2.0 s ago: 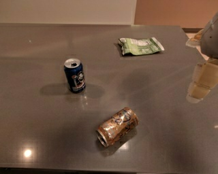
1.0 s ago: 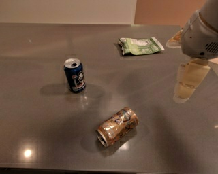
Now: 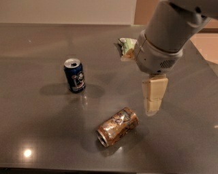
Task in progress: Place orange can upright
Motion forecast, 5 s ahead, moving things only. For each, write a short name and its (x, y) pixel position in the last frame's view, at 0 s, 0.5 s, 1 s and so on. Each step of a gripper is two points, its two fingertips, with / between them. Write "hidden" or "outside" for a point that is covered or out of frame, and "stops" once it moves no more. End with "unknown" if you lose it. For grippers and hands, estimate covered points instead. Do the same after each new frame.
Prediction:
robot gripper: (150, 114)/(122, 59) (145, 125)/(110, 72) (143, 135)/(103, 85) (150, 142)/(108, 93) (156, 142)/(118, 100) (157, 142)/(122, 102) (165, 146)/(117, 96) (155, 149)/(112, 99) (145, 157)/(106, 103) (136, 160)/(104, 105) (128, 157)/(107, 111)

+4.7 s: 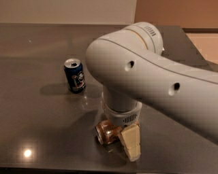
orange can: (118, 128) (118, 128) (117, 127) (110, 123) (105, 115) (102, 107) (101, 103) (102, 99) (105, 94) (108, 92) (111, 94)
robot gripper: (134, 160)/(105, 107) (125, 156)/(108, 113) (118, 149)/(110, 117) (109, 141)/(100, 111) (102, 133)/(90, 102) (97, 124)/(88, 95) (96, 119)/(87, 91) (96, 115)/(88, 87) (98, 108)/(92, 82) (100, 103)/(98, 78) (102, 105)/(104, 79)

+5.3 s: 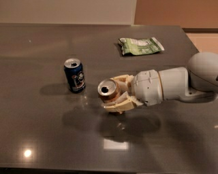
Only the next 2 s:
orange can: (113, 97) (117, 99) (120, 102) (122, 102) (123, 103)
robot gripper: (104, 107)/(107, 81) (108, 108)/(115, 83) (110, 109)/(121, 85) (113, 114)/(123, 84) (116, 130)/(123, 77)

